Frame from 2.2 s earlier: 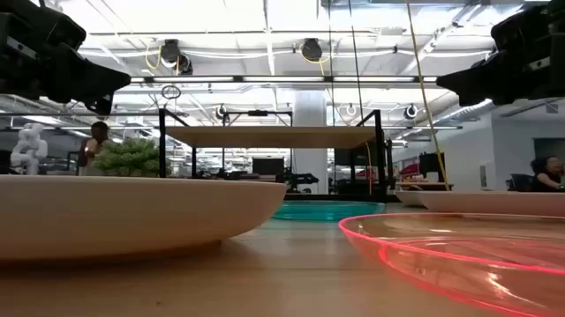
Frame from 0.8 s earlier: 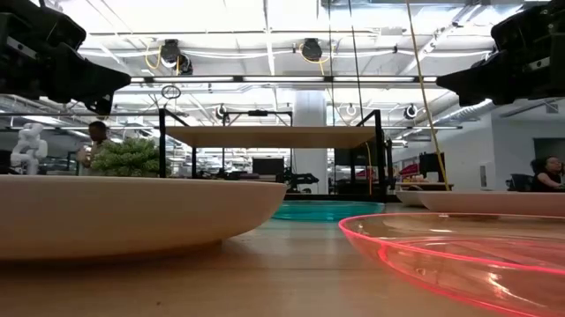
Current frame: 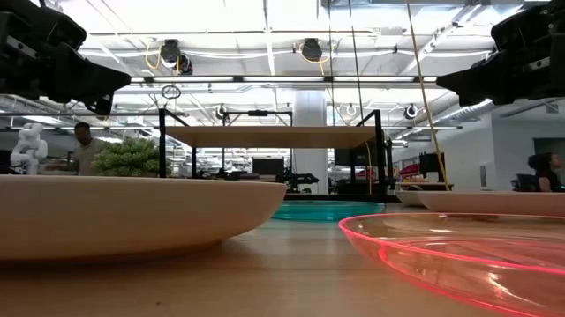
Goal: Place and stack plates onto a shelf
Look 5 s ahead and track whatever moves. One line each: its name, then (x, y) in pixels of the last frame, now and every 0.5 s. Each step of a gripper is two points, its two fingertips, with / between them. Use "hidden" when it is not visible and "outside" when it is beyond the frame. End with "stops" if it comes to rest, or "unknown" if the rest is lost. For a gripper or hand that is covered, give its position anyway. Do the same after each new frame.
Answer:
robot's left gripper: (128, 79)/(128, 79) (128, 79)/(128, 79) (128, 79)/(128, 79) (128, 78)/(128, 78) (129, 74)/(128, 74) (136, 27)/(136, 27) outside outside outside stops
robot's right gripper: (439, 92)/(439, 92) (438, 87)/(438, 87) (440, 31)/(440, 31) outside outside outside outside outside (491, 67)/(492, 68) (525, 135)/(531, 138) (512, 171)/(522, 172)

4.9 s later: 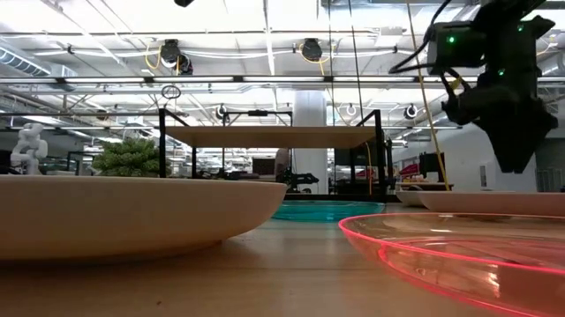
pale pink plate: (503, 203) (503, 203) (506, 189) (485, 205) (460, 154) (431, 91) (396, 63) (360, 44) (330, 27) (326, 26) (325, 29)
robot's left gripper: outside outside outside outside outside outside outside (270, 8)/outside (271, 15)/outside (273, 18)/(281, 11) (273, 24)/(275, 22)
robot's right gripper: (509, 166)/(520, 167) (518, 186)/(527, 186) (528, 203)/(536, 203) (519, 200)/(520, 200) (508, 168)/(508, 168) (469, 107)/(469, 107) (421, 69)/(421, 69) (381, 50)/(381, 50) (373, 43)/(373, 43) (371, 38)/(371, 38) (370, 37)/(370, 38)

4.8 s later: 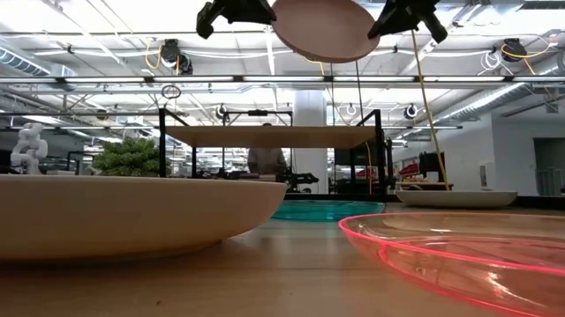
pale pink plate: (325, 28) (325, 30) (321, 27) (318, 17) (292, 30) (274, 45) (268, 75) (270, 104) (262, 113) (258, 118) (259, 117)
robot's left gripper: (274, 19)/(276, 17) (278, 33)/(283, 27) (277, 31)/(278, 30) (276, 24)/(277, 23) (255, 43)/(256, 42) (236, 62)/(237, 61) (231, 87)/(232, 86) (234, 113)/(235, 112) (230, 119)/(231, 119) (225, 123)/(230, 118) (221, 117)/(227, 112)
robot's right gripper: (370, 37)/(371, 37) (370, 38)/(370, 38) (365, 29)/(369, 32) (366, 31)/(378, 49) (366, 30)/(379, 50) outside/(386, 19) outside/(391, 9) outside/(396, 15) outside/(397, 18) outside/(400, 15) outside/(402, 12)

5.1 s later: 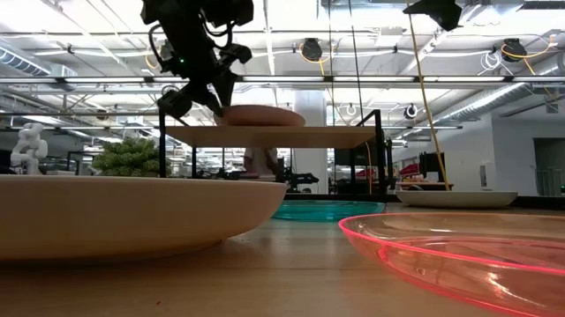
robot's left gripper: (222, 116)/(229, 110) (215, 119)/(234, 104) (265, 48)/(278, 25) (308, 78)/(315, 70) (335, 98)/(341, 95) (321, 119)/(327, 117) (305, 125)/(312, 123) (308, 78)/(315, 75) (268, 93)/(273, 90) (247, 116)/(251, 113) (232, 126)/(236, 124)
robot's right gripper: outside/(402, 12) outside/(407, 18) outside/(408, 20) outside/(408, 20) outside/(411, 16) outside/(411, 15) outside/(411, 16) outside/(411, 18) (399, 5)/(403, 33) (388, 25)/(397, 49) (385, 32)/(394, 55)

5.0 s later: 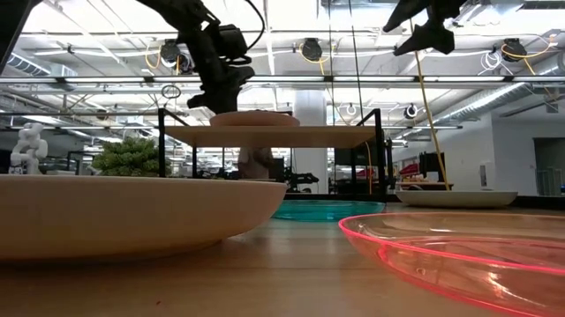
pale pink plate: (255, 120) (248, 120) (239, 121) (235, 121) (235, 121) (235, 121) (232, 121) (229, 121) stops
robot's left gripper: (232, 126)/(236, 124) (213, 131)/(217, 130) (203, 132)/(207, 131) (199, 125)/(204, 124) (213, 120)/(217, 119) (208, 125)/(212, 124) (203, 126)/(206, 126) (197, 127)/(200, 127) (197, 106)/(200, 106) (223, 34)/(226, 29) outside
robot's right gripper: (385, 32)/(394, 55) (386, 32)/(393, 54) (386, 31)/(393, 54) (386, 31)/(393, 54) (387, 32)/(393, 54) (388, 28)/(393, 52) (387, 30)/(393, 53) (386, 30)/(392, 52) (390, 19)/(396, 46) outside/(445, 33) outside/(519, 36)

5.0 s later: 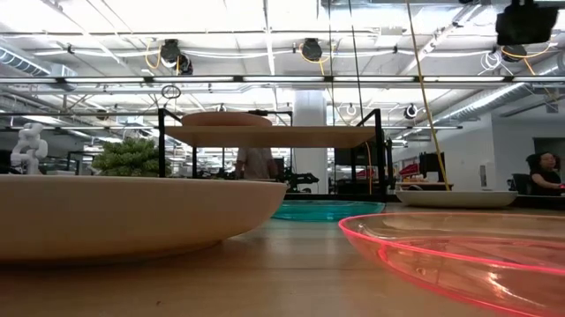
translucent magenta plate: hidden hidden hidden hidden hidden hidden hidden hidden hidden (456, 12) (388, 4)
robot's right gripper: outside/(519, 36) outside outside outside outside outside outside outside outside (490, 35)/(490, 35) (401, 18)/(401, 18)

